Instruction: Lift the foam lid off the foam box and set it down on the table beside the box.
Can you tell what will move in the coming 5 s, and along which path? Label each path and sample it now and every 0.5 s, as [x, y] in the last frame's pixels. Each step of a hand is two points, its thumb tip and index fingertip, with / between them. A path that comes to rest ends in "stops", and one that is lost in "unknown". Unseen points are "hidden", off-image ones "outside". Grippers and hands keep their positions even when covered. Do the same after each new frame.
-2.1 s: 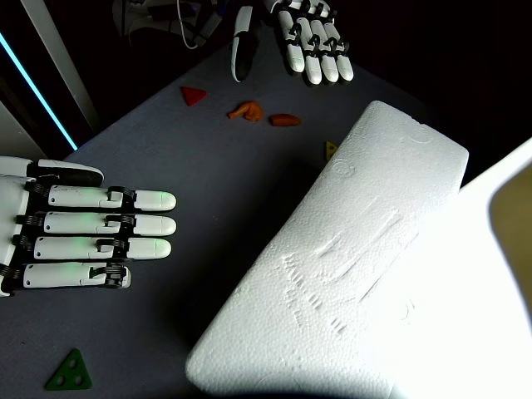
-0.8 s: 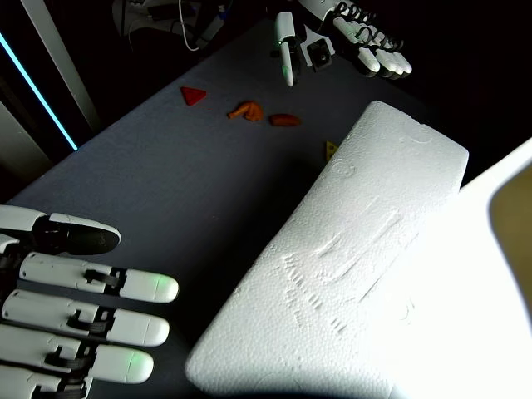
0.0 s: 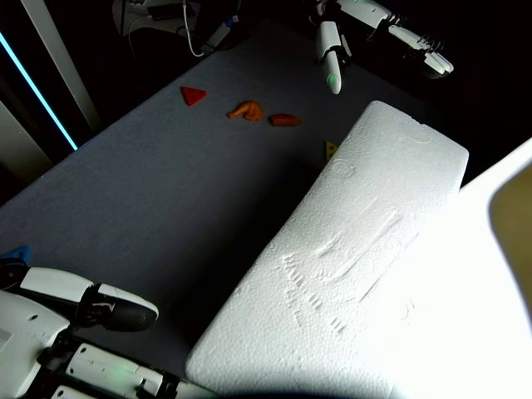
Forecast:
white foam lid: [345, 258] [345, 258] [345, 258] [345, 258] [345, 258] [345, 258] [347, 258] [349, 248] [348, 229] [334, 206] [306, 182]
left robot hand: [157, 314]/[229, 397] [162, 337]/[217, 397] [172, 342]/[220, 397] [184, 335]/[233, 397] [199, 329]/[243, 397] [214, 323]/[254, 397] [215, 331]/[254, 397] [212, 319]/[252, 397] [199, 296]/[256, 397] [170, 273]/[246, 378] [125, 243]/[196, 333]
right robot hand: [336, 93]/[441, 73] [338, 111]/[438, 99] [337, 121]/[435, 114] [334, 126]/[432, 123] [336, 133]/[433, 127] [338, 140]/[434, 131] [343, 139]/[432, 131] [346, 124]/[436, 116] [346, 99]/[439, 85] [332, 75]/[424, 56] [308, 54]/[392, 31]

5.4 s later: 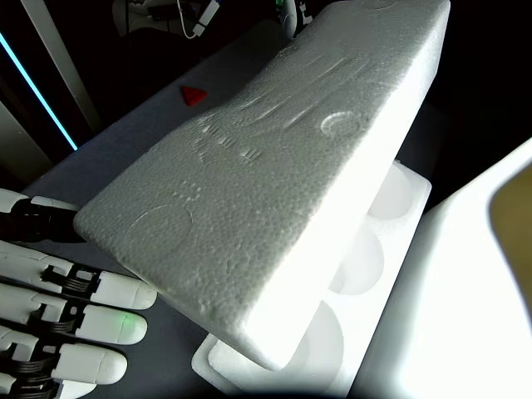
white foam lid: [283, 162] [270, 148] [262, 142] [251, 137] [244, 145] [231, 162] [216, 178] [210, 191] [210, 197] [215, 205] [218, 210]
left robot hand: [90, 219]/[156, 296] [81, 208]/[146, 278] [74, 199]/[134, 271] [69, 189]/[124, 261] [71, 187]/[123, 256] [70, 201]/[120, 268] [71, 214]/[121, 278] [72, 221]/[123, 285] [73, 223]/[123, 289] [70, 231]/[120, 298] [77, 225]/[130, 283]
right robot hand: [289, 37]/[366, 10] [282, 27]/[353, 0] [278, 24]/[347, 0] [271, 22]/[338, 3] [262, 24]/[331, 12] [252, 41]/[328, 39] [242, 58]/[319, 67] [235, 71]/[310, 88] [230, 76]/[309, 96] [232, 76]/[308, 100] [238, 70]/[318, 92]

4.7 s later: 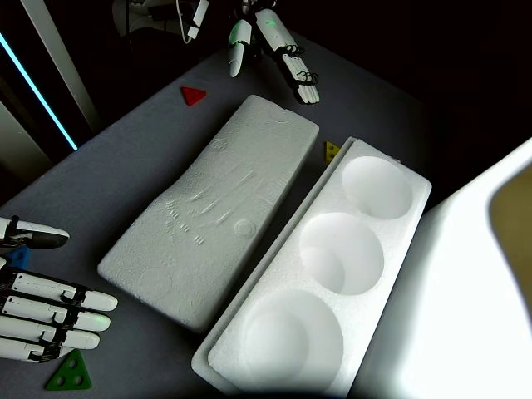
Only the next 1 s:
left robot hand: [68, 237]/[117, 303] [83, 217]/[138, 269] [98, 196]/[159, 234]
right robot hand: [234, 76]/[308, 102] [242, 66]/[325, 84] [249, 55]/[342, 67]

